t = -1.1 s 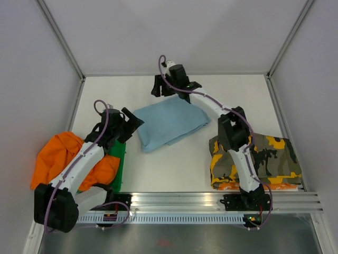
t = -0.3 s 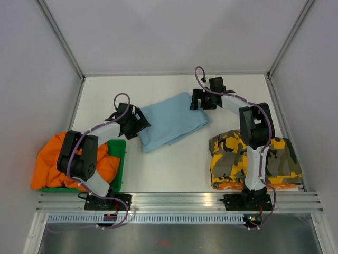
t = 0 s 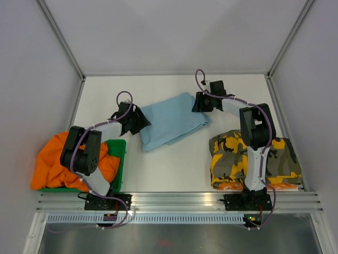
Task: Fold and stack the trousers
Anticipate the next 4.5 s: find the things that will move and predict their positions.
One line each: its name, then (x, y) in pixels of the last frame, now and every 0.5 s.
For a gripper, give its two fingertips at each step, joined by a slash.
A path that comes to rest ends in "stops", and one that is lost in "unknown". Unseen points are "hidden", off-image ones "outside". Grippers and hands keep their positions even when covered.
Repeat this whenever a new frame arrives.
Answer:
light blue folded trousers: (171, 122) (177, 121) (188, 108) (223, 137) (241, 150) (249, 157) (254, 159) stops
robot's left gripper: (143, 129)/(151, 123) (148, 123)/(148, 123) (153, 108)/(153, 108) (189, 133)/(189, 133) (209, 146)/(209, 146) (219, 150)/(219, 150) (222, 153)/(222, 153) (200, 153)/(215, 155) (152, 105)/(167, 102) (107, 91)/(123, 85)
robot's right gripper: (193, 111)/(199, 111) (202, 115)/(202, 115) (222, 93)/(222, 93) (264, 130)/(264, 130) (280, 145)/(280, 145) (289, 154)/(289, 154) (292, 154)/(292, 154) (315, 112)/outside (259, 81)/(280, 88) (211, 78)/(225, 78)

